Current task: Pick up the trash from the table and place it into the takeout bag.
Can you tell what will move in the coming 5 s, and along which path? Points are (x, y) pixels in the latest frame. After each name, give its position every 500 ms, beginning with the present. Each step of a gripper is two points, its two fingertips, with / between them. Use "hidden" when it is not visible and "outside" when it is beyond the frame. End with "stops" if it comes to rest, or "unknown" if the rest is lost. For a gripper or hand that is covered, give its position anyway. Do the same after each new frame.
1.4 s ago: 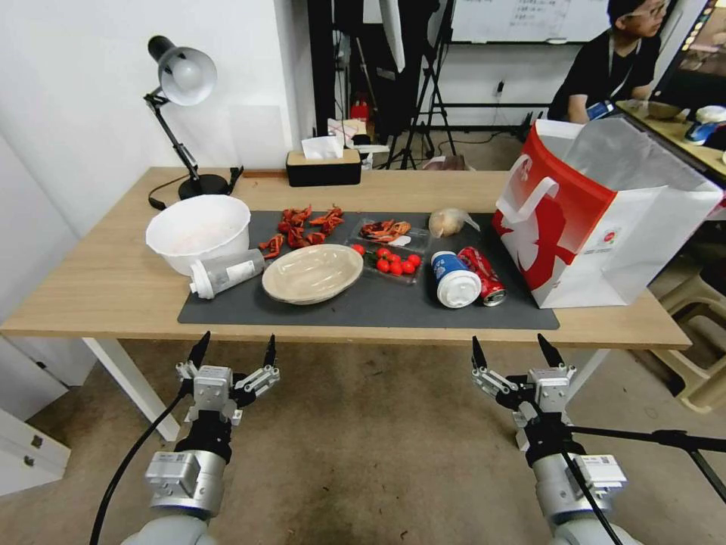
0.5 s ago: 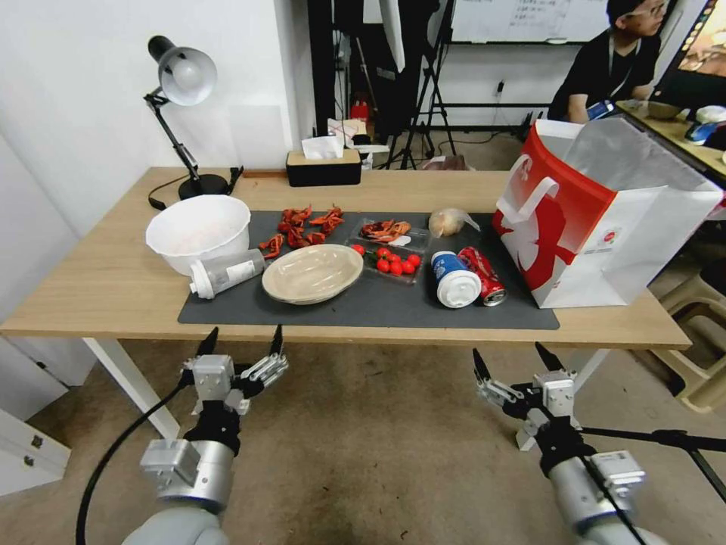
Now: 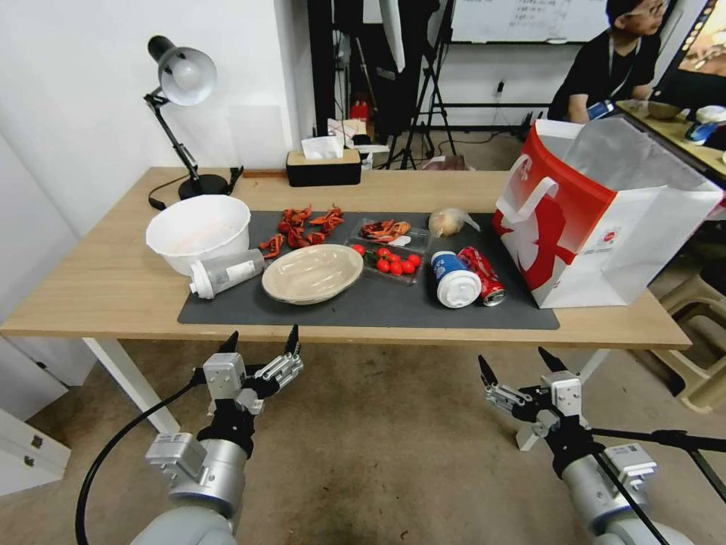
crushed red soda can: (481, 276) (481, 276) (481, 276) (481, 276) (481, 276) (482, 275) (484, 274) (492, 253) (539, 170) (625, 113) hidden
robot's right gripper: (538, 349)/(480, 358) (536, 346)/(479, 355) (539, 292)/(483, 301) (544, 273)/(492, 279) (544, 269)/(493, 272) (524, 277)/(476, 279) (508, 285)/(478, 286) (515, 276)/(490, 279) (557, 183)/(524, 188) (684, 121)/(647, 116) (647, 138)/(584, 135)

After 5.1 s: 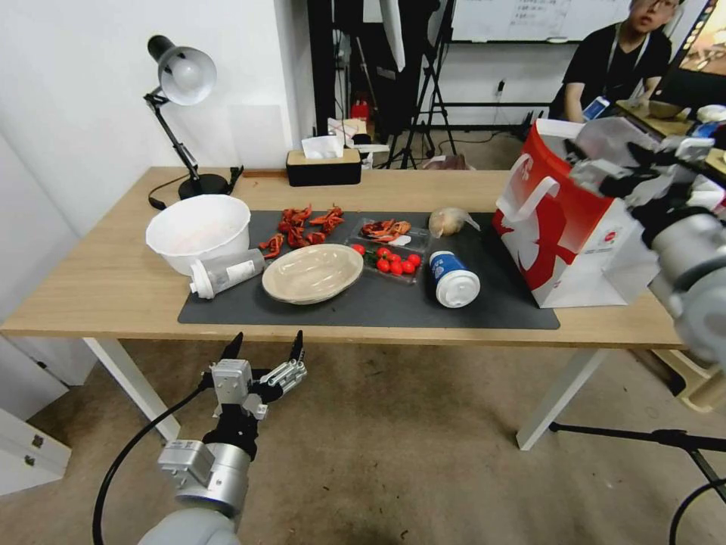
blue paper cup with white lid: (454, 279) (454, 279) (454, 279) (454, 279) (454, 279) (454, 279) (453, 279) (456, 274) (505, 203) (608, 98) (668, 83)
robot's right gripper: (632, 141)/(570, 140) (564, 242)/(505, 252) (569, 332)/(511, 335) (563, 338)/(507, 341) (530, 286)/(476, 291) (491, 253)/(441, 257) (479, 275)/(432, 277) (471, 284)/(428, 285) (479, 268)/(447, 269) (648, 84)/(594, 88) (715, 98)/(632, 100)

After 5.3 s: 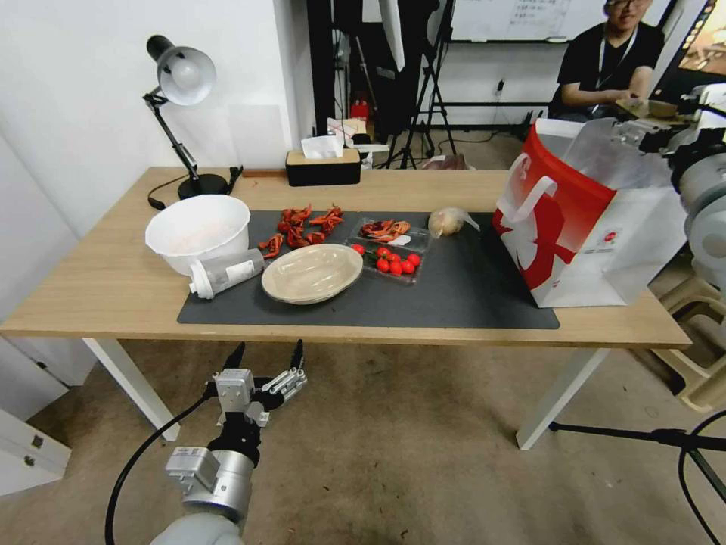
robot's right gripper: (704, 103)/(623, 107) (579, 168)/(518, 173) (535, 254)/(478, 262) (546, 325)/(491, 326) (537, 346)/(483, 347) (527, 337)/(474, 339) (503, 283)/(452, 287) (464, 240)/(418, 244) (456, 211)/(412, 214) (461, 211)/(417, 212) (462, 211)/(420, 211)

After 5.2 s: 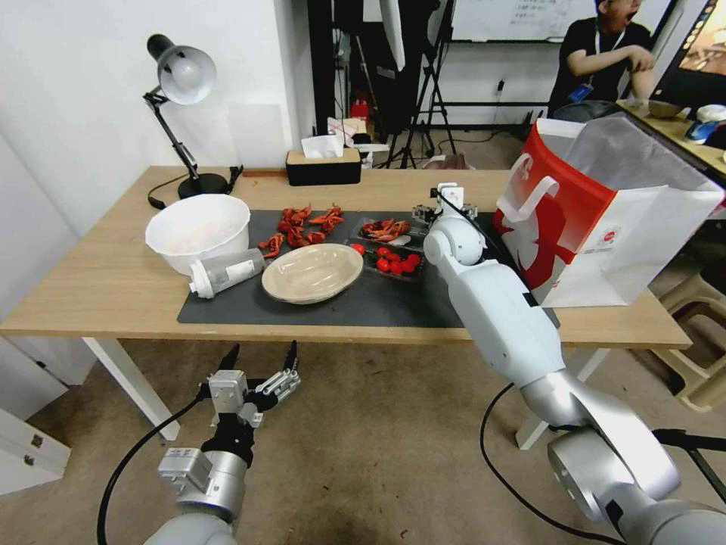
small plastic bag of food: hidden hidden hidden hidden hidden (474, 183) (595, 111) hidden hidden hidden hidden
robot's right gripper: (463, 210)/(420, 210) (465, 205)/(425, 205) (467, 215)/(428, 215) (460, 220)/(432, 220) (452, 219)/(442, 219) (453, 213)/(448, 214) (492, 154)/(487, 154) (682, 91)/(660, 92) (679, 121)/(618, 121) (663, 116)/(590, 116) (630, 112)/(562, 109)

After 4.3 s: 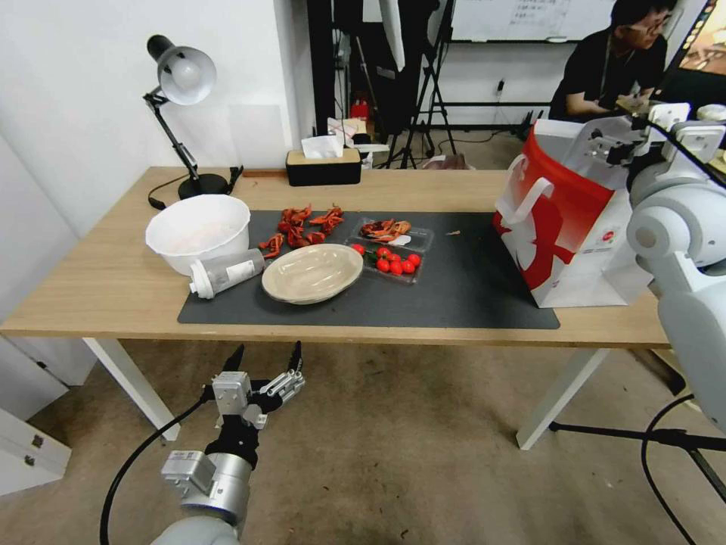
beige oval plate: (312, 274) (312, 274) (312, 274) (312, 274) (312, 274) (312, 274) (312, 274) (314, 274) (315, 274) (316, 256) (317, 234)
robot's left gripper: (246, 347)/(300, 344) (245, 347)/(299, 343) (247, 347)/(300, 343) (245, 348)/(299, 344) (242, 347)/(295, 342) (236, 322)/(277, 303) (260, 308)/(285, 280) (280, 312)/(305, 283) (288, 303)/(305, 280) (292, 297)/(297, 288) (286, 267)/(286, 267)
robot's right gripper: (674, 124)/(599, 125) (648, 110)/(577, 109) (561, 189)/(505, 194) (551, 291)/(499, 293) (539, 345)/(489, 344) (535, 348)/(485, 349) (542, 348)/(490, 349) (551, 346)/(497, 347) stops

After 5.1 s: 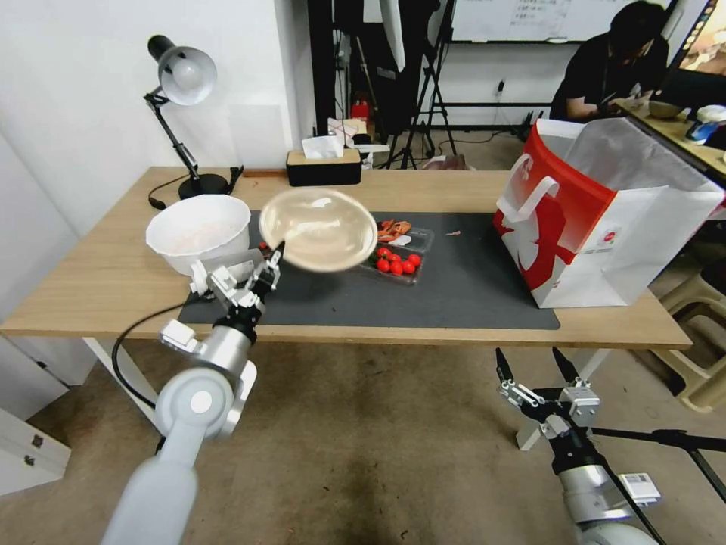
beige oval plate: (318, 229) (359, 204) (400, 178) (454, 154) (525, 95) (583, 60) hidden hidden hidden hidden hidden
robot's left gripper: (285, 248)/(285, 248) (292, 205)/(292, 205) (343, 183)/(343, 183) (419, 153)/(419, 153) (479, 96)/(480, 96) (539, 55)/(539, 55) (569, 103)/(579, 107) (532, 95)/(575, 108) (376, 158)/(424, 174) (293, 215)/(342, 226) (242, 277)/(294, 282)
robot's right gripper: (552, 349)/(498, 350) (558, 351)/(503, 351) (550, 355)/(494, 358) (543, 349)/(487, 352) (537, 351)/(481, 355) (535, 352)/(479, 356) (539, 353)/(483, 356) (538, 354)/(483, 357) (543, 351)/(486, 354) (541, 346)/(485, 350) (538, 346)/(483, 350)

